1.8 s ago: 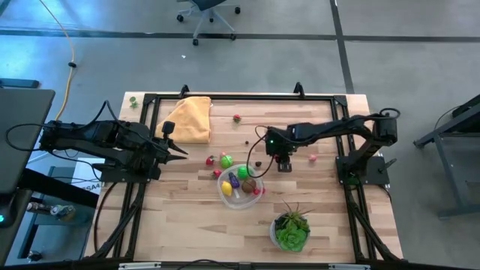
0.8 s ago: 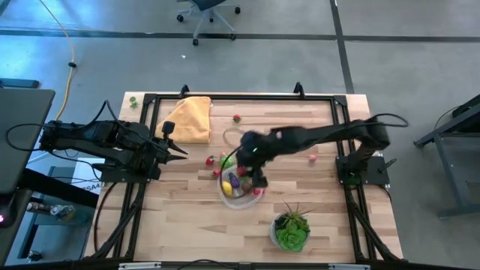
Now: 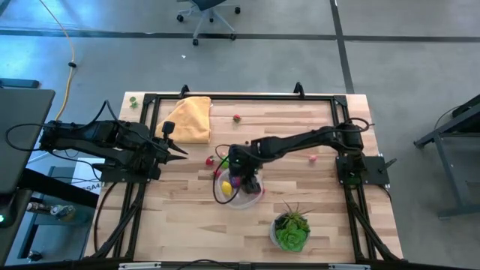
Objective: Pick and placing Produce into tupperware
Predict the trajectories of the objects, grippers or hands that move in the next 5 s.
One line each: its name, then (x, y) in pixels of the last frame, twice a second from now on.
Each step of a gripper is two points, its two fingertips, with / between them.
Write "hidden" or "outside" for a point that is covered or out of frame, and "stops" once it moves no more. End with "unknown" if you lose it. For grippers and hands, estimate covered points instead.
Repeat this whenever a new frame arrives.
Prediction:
robot's right gripper: (241, 184)/(239, 178) (242, 181)/(241, 175) (241, 183)/(240, 177) (240, 184)/(238, 178) (240, 183)/(238, 177) (240, 183)/(238, 176) (240, 181)/(238, 172) (239, 175)/(238, 165) (255, 147)/(256, 137) (289, 142)/(293, 134) (311, 154)/(319, 151)

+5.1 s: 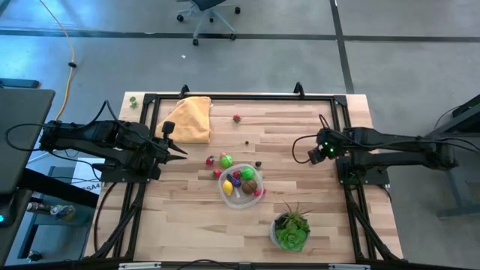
robot's right gripper: (313, 156)/(320, 153) (312, 156)/(320, 154) (310, 159)/(318, 155) (308, 161)/(316, 157) (308, 160)/(315, 157) (309, 160)/(314, 157) (309, 160)/(313, 157) (295, 155)/(299, 153) (281, 150)/(282, 147) (258, 159)/(259, 154) (240, 178)/(240, 172)

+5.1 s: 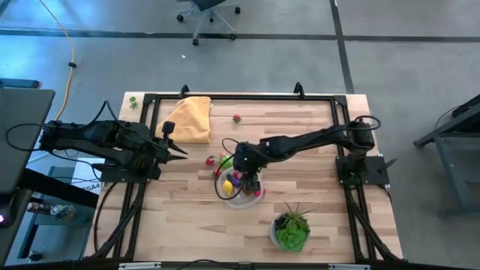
robot's right gripper: (240, 179)/(240, 173) (241, 182)/(241, 176) (241, 182)/(241, 176) (240, 183)/(239, 174) (230, 147)/(233, 138) (235, 109)/(241, 105) (232, 115)/(239, 111) (233, 114)/(241, 112) stops

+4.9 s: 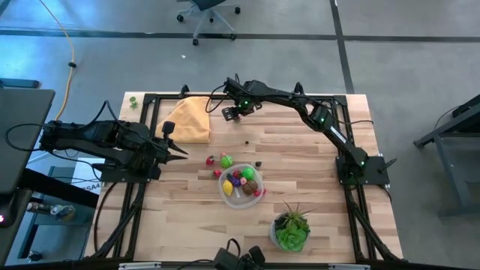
robot's right gripper: (234, 118)/(241, 115) (233, 118)/(241, 116) (232, 119)/(240, 117) (231, 118)/(239, 116) (233, 120)/(240, 118) (238, 130)/(245, 126) (244, 137)/(250, 132) (243, 142)/(249, 136) (245, 133)/(252, 126) (251, 136)/(258, 130) (248, 142)/(254, 137)

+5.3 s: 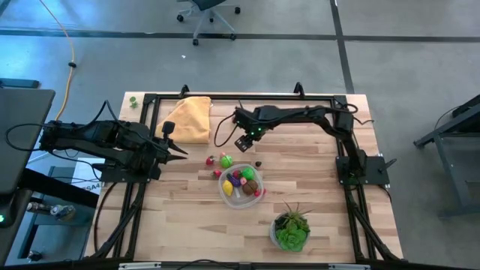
robot's right gripper: (246, 144)/(252, 139) (244, 145)/(249, 139) (244, 145)/(249, 139) (244, 145)/(248, 140) (246, 145)/(249, 141) (247, 145)/(249, 142) (246, 144)/(247, 142) (246, 143)/(247, 142) (242, 138)/(243, 136) (240, 147)/(241, 145) (238, 173)/(239, 170)

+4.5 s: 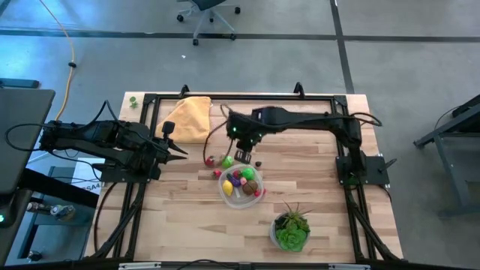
robot's right gripper: (240, 147)/(241, 145) (238, 173)/(239, 170) (241, 175)/(241, 173) (239, 174)/(239, 171) (238, 174)/(239, 170) (245, 159)/(245, 155) (264, 158)/(264, 154) (263, 160)/(263, 155) (261, 166)/(260, 157) (259, 168)/(257, 159) (257, 169)/(256, 160)

